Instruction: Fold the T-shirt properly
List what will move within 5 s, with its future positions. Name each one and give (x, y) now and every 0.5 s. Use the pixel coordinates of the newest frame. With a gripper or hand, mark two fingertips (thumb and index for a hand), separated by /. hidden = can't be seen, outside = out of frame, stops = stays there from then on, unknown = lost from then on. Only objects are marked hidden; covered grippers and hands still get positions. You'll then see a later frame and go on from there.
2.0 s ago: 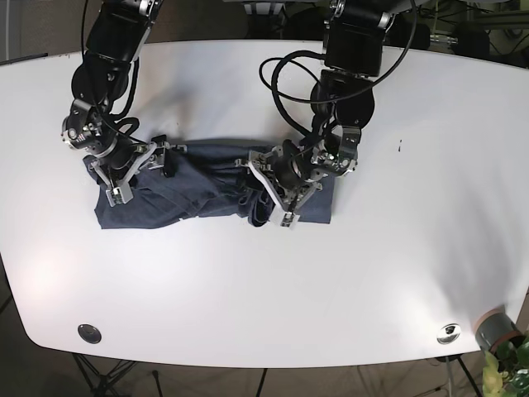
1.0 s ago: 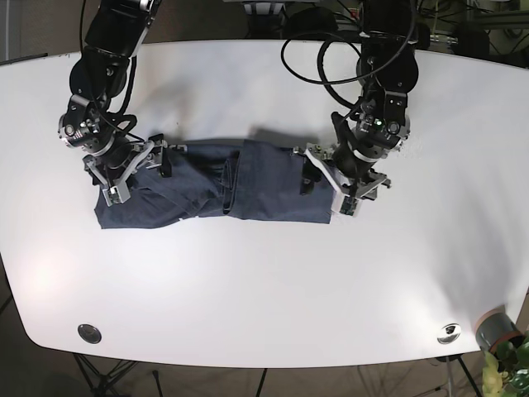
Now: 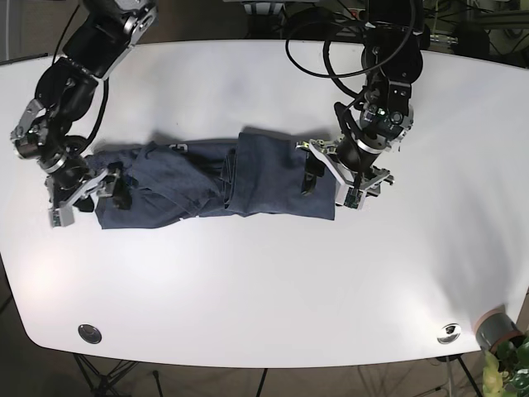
navy T-shirt with white lettering: (215, 181) (215, 182) (216, 182) (213, 185) (208, 187) (231, 186) (249, 189) (250, 190) (247, 189) stops
robot's left gripper: (340, 205)/(311, 195) (340, 195)/(312, 187) (340, 197)/(313, 189) (343, 194)/(317, 191) (328, 193)/(303, 192) (312, 189)/(288, 189) (312, 189)/(288, 189) (312, 189)/(287, 189) (313, 193)/(292, 195) (377, 198)/(363, 199) (346, 200)/(333, 198)
robot's right gripper: (129, 210)/(95, 210) (96, 208)/(76, 195) (130, 198)/(110, 187) (130, 190)/(128, 189) (114, 200)/(111, 201) (186, 206)/(182, 208) (262, 198)/(258, 200) (288, 206)/(285, 209) (300, 199)/(271, 220) (281, 191)/(250, 215) (269, 183)/(250, 198)

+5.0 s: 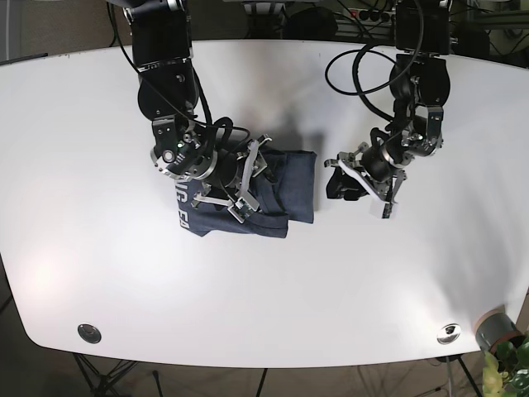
navy T-shirt with white lettering: (245, 192) (243, 192) (245, 193) (252, 194) (258, 190) (248, 192) (240, 195) (240, 194) (241, 190) stops
robot's left gripper: (346, 200)/(333, 198) (316, 183)/(307, 181) (316, 184)/(308, 182) (317, 184)/(309, 182) (322, 185)/(314, 183) (359, 214)/(350, 213) (352, 214)/(343, 213) (296, 215)/(287, 211) (281, 209)/(273, 204) (288, 208)/(280, 204) (305, 234)/(296, 230)
robot's right gripper: (269, 183)/(250, 198) (260, 183)/(256, 186) (267, 202)/(264, 204) (301, 189)/(298, 191) (305, 181)/(302, 183) (296, 179)/(282, 191) (281, 207)/(264, 221) (215, 236)/(195, 244) (208, 221)/(196, 225) (204, 213)/(193, 216) (191, 236)/(179, 240)

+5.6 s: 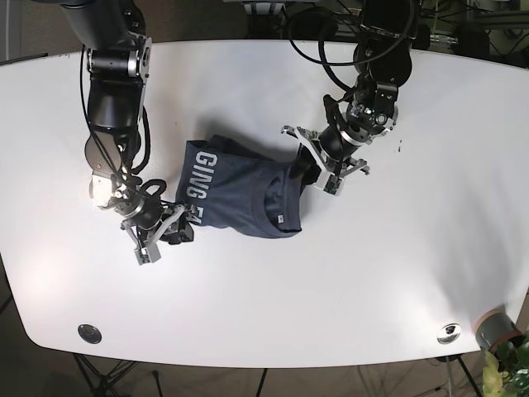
navy T-shirt with white lettering: (241, 189) (256, 195) (270, 201) (286, 203) (289, 203) (303, 203) (378, 195) (483, 170) (517, 155) stops
robot's left gripper: (307, 186)/(297, 181) (317, 226)/(308, 222) (327, 263)/(318, 260) (327, 261)/(317, 256) (313, 246)/(278, 234) (302, 220)/(272, 205) (403, 205)/(374, 194) (511, 172)/(485, 165) outside/(511, 160) outside/(513, 182) (462, 183)/(427, 174)
robot's right gripper: (190, 240)/(180, 242) (189, 208)/(179, 211) (210, 181)/(199, 186) (255, 164)/(245, 171) (231, 171)/(221, 177) (220, 177)/(209, 182) (223, 176)/(213, 182) (224, 183)/(213, 189) (225, 167)/(213, 174) (213, 168)/(200, 174) (199, 144)/(187, 150)

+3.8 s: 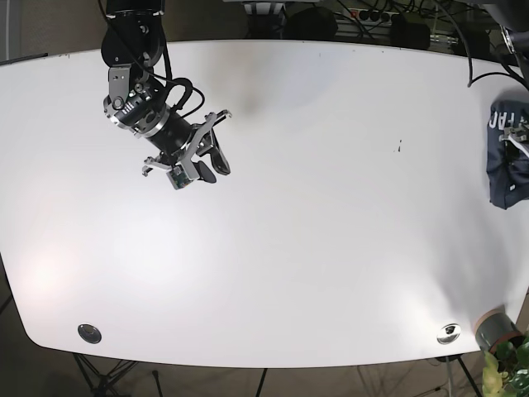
salmon pink T-shirt: hidden hidden hidden hidden hidden hidden (135, 258) (258, 214) (273, 212) stops
robot's left gripper: outside/(506, 156) outside/(519, 183) (501, 187)/(469, 177) (419, 165)/(381, 158) (365, 87)/(327, 78) (346, 15)/(318, 8) (350, 35)/(320, 27) (357, 62)/(320, 51) (357, 71)/(320, 60) (378, 118)/(340, 107) (383, 154)/(345, 144)
robot's right gripper: (224, 173)/(213, 180) (225, 162)/(213, 169) (203, 156)/(191, 162) (185, 127)/(172, 132) (162, 83)/(150, 86) (161, 29)/(150, 32) (163, 29)/(152, 33) (163, 51)/(151, 55) (163, 58)/(151, 63) (163, 101)/(152, 106) (156, 161)/(144, 166)

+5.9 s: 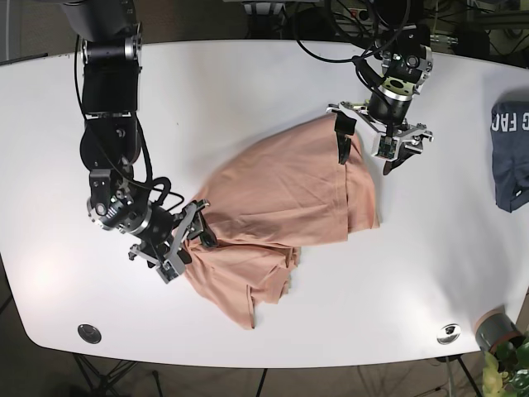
navy T-shirt with white lettering: (518, 155) (518, 155) (518, 155) (518, 155) (518, 155) (518, 155) (517, 157) (517, 159) (426, 296) hidden hidden
salmon pink T-shirt: (273, 212) (273, 212) (273, 212) (273, 212) (275, 212) (276, 213) (276, 213) (276, 213) (275, 235) (292, 296) (300, 343)
human hand: outside outside outside outside outside outside outside (499, 205)/(503, 181) (415, 336)/(419, 313) outside outside
robot's left gripper: (384, 163)/(347, 154) (383, 161)/(345, 152) (383, 161)/(345, 152) (383, 161)/(345, 152) (405, 166)/(368, 162) (408, 202)/(373, 202) (395, 217)/(363, 218) (375, 226)/(361, 227) (383, 228)/(382, 228) (428, 319)/(426, 319) outside
robot's right gripper: (212, 247)/(188, 261) (237, 257)/(217, 271) (222, 249)/(203, 264) (218, 250)/(199, 264) (210, 262)/(208, 263) (211, 271)/(209, 273) (208, 265)/(206, 266) (209, 278)/(207, 279) (190, 309)/(188, 310) (157, 392)/(154, 393) outside

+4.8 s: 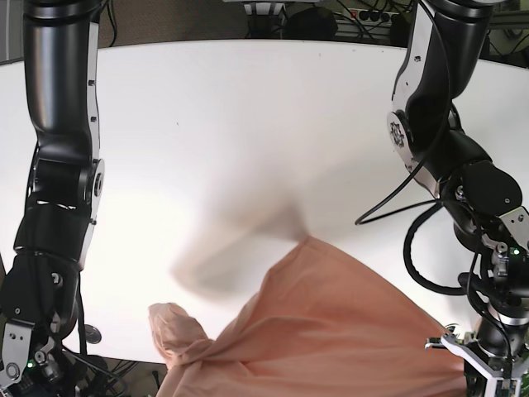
salmon pink T-shirt: (310, 347) (285, 337) (266, 251) (266, 213) (305, 186) (308, 184) (308, 184) (308, 184) (306, 184) (299, 190) (289, 223)
robot's left gripper: (475, 392)/(473, 392) (464, 384)/(462, 383) (433, 271)/(431, 270) (435, 184)/(434, 183) (447, 143)/(446, 143) (450, 142)/(449, 141) (449, 142)/(448, 141) (449, 142)/(448, 141) (449, 145)/(447, 145) (445, 172)/(444, 172) (441, 266)/(440, 266)
robot's right gripper: outside outside (106, 270)/(103, 271) (115, 177)/(112, 177) (126, 133)/(124, 133) (173, 141)/(145, 147) (219, 176)/(193, 188) (235, 184)/(210, 196) (224, 196)/(223, 197) (146, 205)/(144, 205) (118, 272)/(116, 272)

